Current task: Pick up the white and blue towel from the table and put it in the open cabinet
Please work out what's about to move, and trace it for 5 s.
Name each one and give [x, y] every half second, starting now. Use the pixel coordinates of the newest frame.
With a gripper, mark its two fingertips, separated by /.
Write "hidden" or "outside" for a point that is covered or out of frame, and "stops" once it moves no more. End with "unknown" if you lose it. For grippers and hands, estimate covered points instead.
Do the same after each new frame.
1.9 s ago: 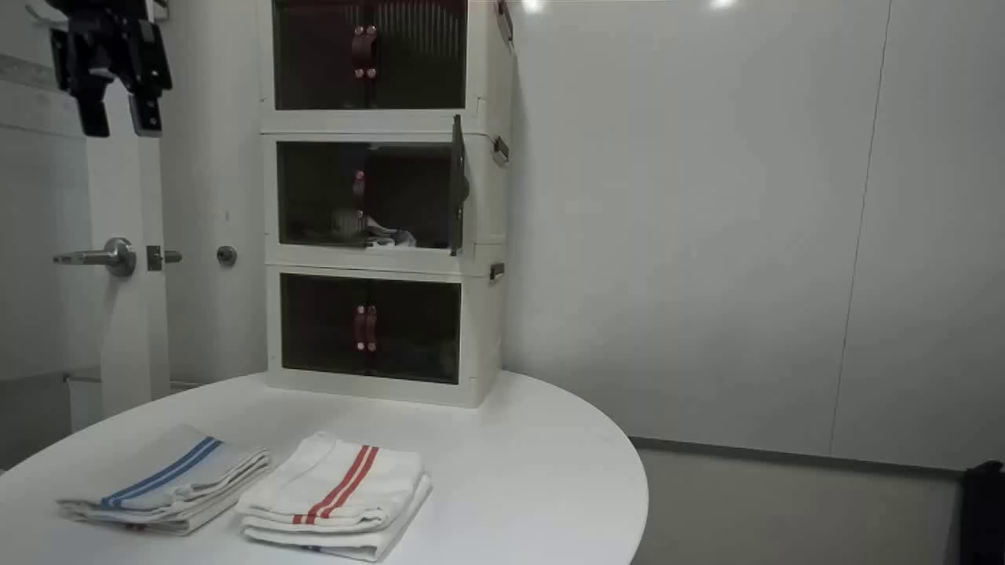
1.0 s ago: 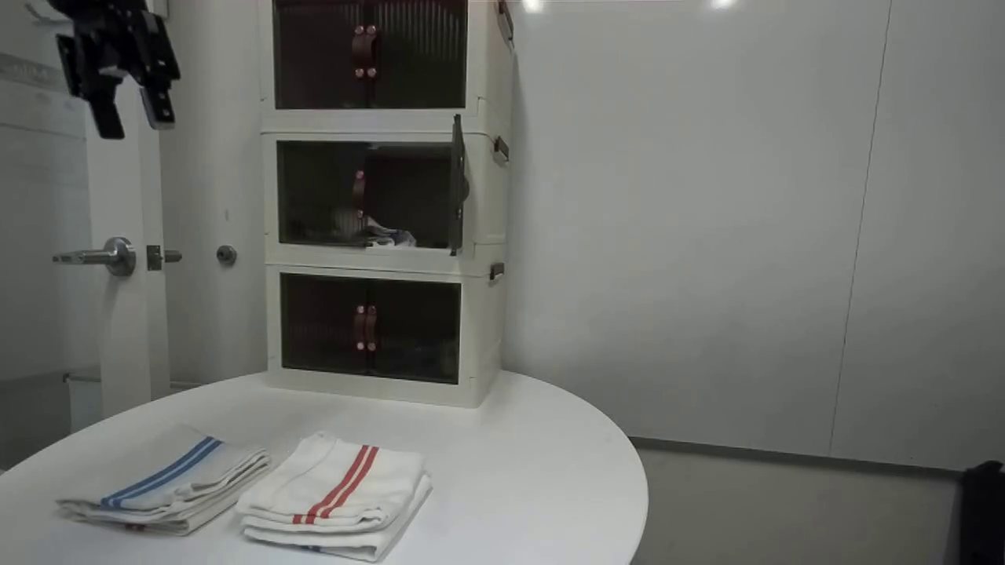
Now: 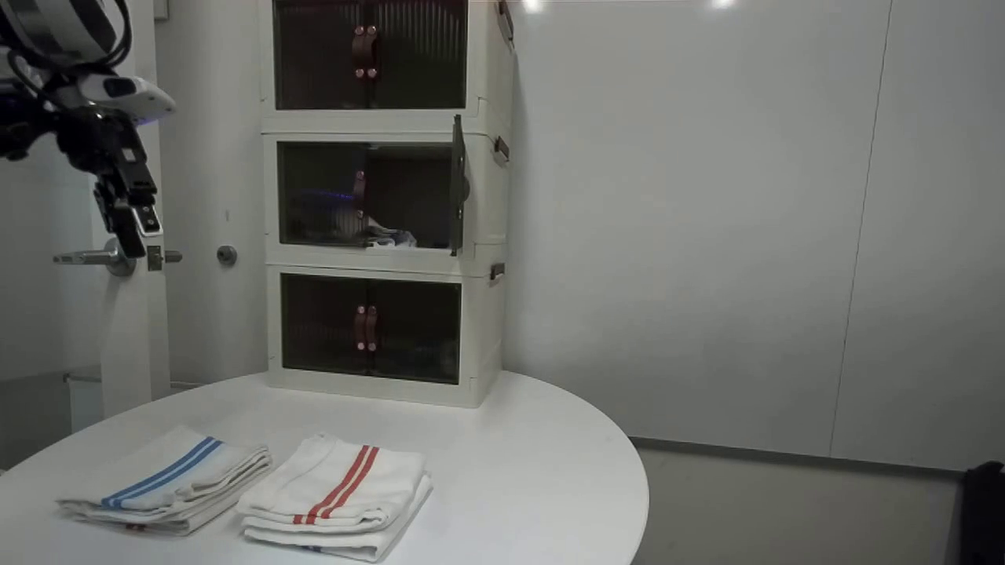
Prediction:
gripper: [156, 237]/[141, 256] [189, 281]/[176, 296] [199, 302]/[187, 318] [202, 300]/[191, 318] [182, 304]/[171, 322] [179, 304]/[167, 323] [181, 302]/[170, 325] [180, 301]/[170, 325] [176, 304]/[166, 328] [154, 357]/[140, 381] [192, 391]/[173, 411]

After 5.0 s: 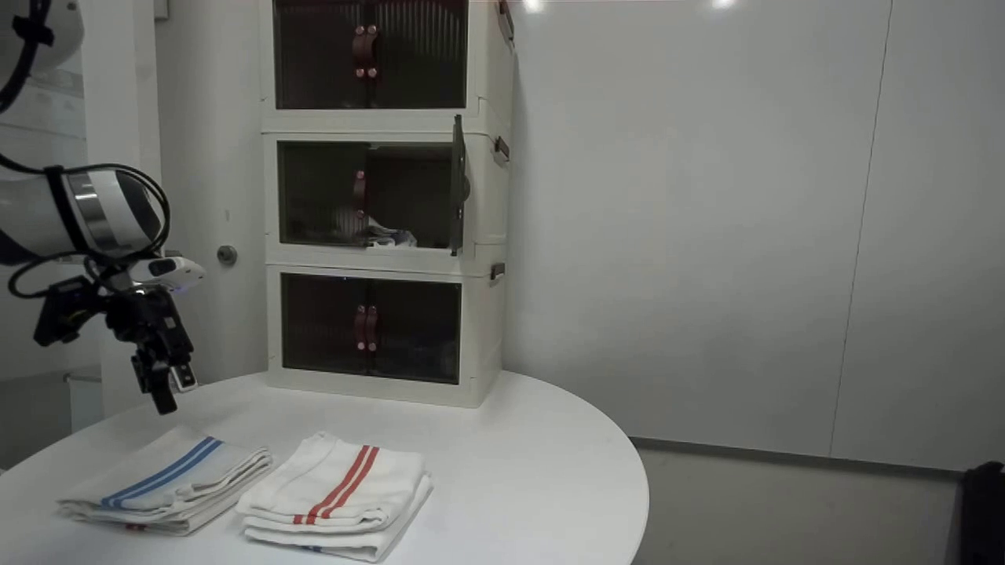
white towel with blue stripes: [166, 476] [166, 476] [166, 476] [168, 477] [168, 482] [170, 476] [172, 461] [181, 437] [203, 414] [241, 370] [289, 327]
gripper: [192, 391]/[173, 411] [203, 399]/[179, 418] [201, 410]/[175, 430] [200, 421]/[173, 440] [191, 440]/[170, 453] [180, 451]/[175, 454] [183, 425]/[179, 427] [197, 384]/[193, 385] [223, 362]/[222, 363] [257, 320]/[257, 320] [292, 280]/[293, 279]

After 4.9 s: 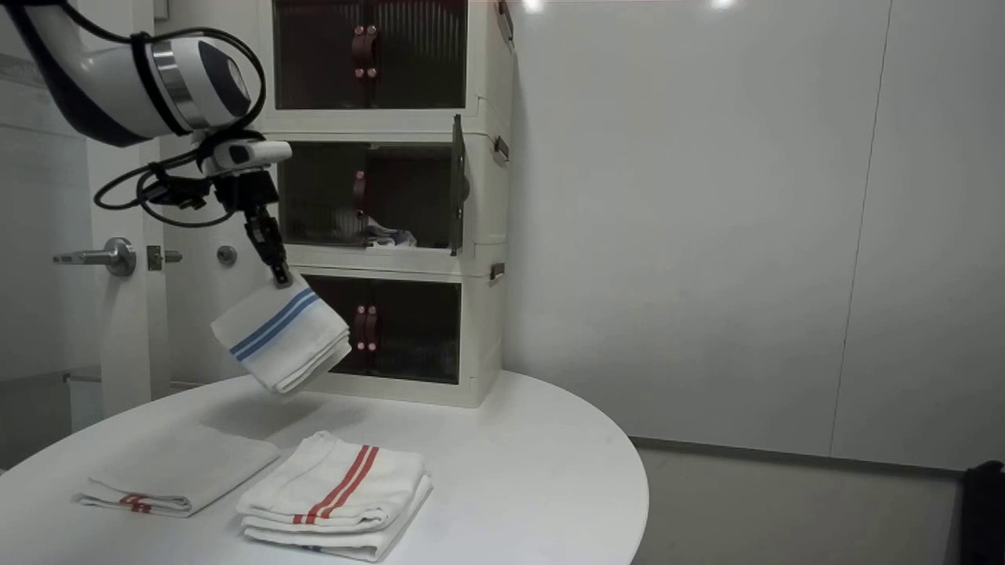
white towel with blue stripes: [283, 333] [329, 289] [371, 250] [389, 225] [407, 201] [409, 202] [412, 204] [414, 205] [415, 207] [419, 203] [425, 200]
gripper: [287, 286]/[288, 285] [323, 241]/[324, 239] [360, 202]/[362, 200] [380, 162]/[381, 160] [400, 158]/[400, 156] [408, 165]/[408, 162] [409, 164]/[409, 161] [409, 164]/[409, 161] [408, 168]/[408, 165] [417, 165]/[417, 162] [423, 159]/[423, 155]

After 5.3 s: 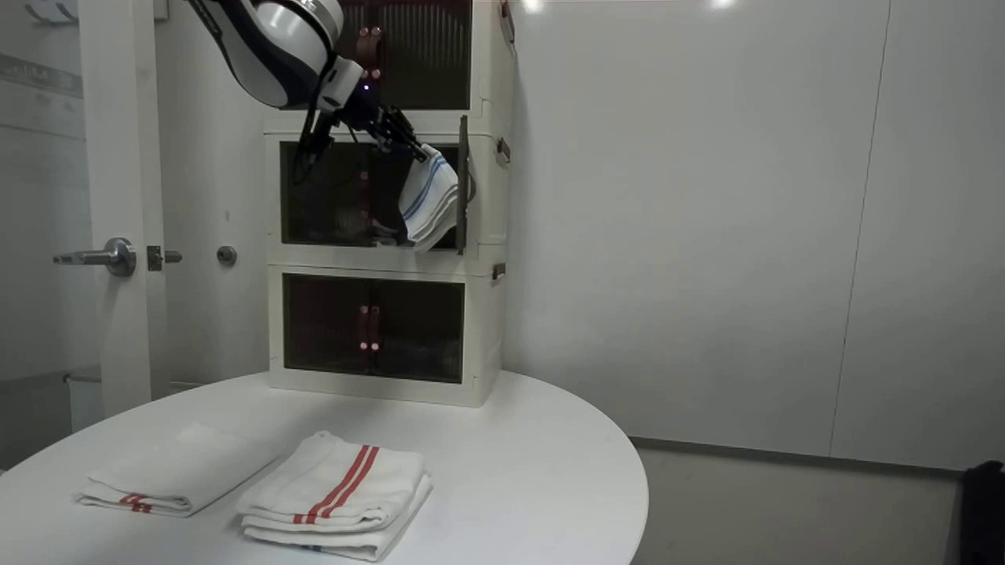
white towel with blue stripes: [429, 198] [426, 199] [424, 199] [420, 216] [416, 230] [419, 230] [418, 232] [419, 233] [419, 236] stops
gripper: [427, 158]/[427, 154] [426, 160]/[426, 156] [424, 162]/[425, 158] [410, 189]/[411, 185] [410, 198]/[411, 194] [416, 198]/[417, 194] [416, 202]/[417, 198] [419, 204]/[420, 199] [415, 210]/[416, 206] [413, 240]/[415, 236] [415, 242]/[416, 238]

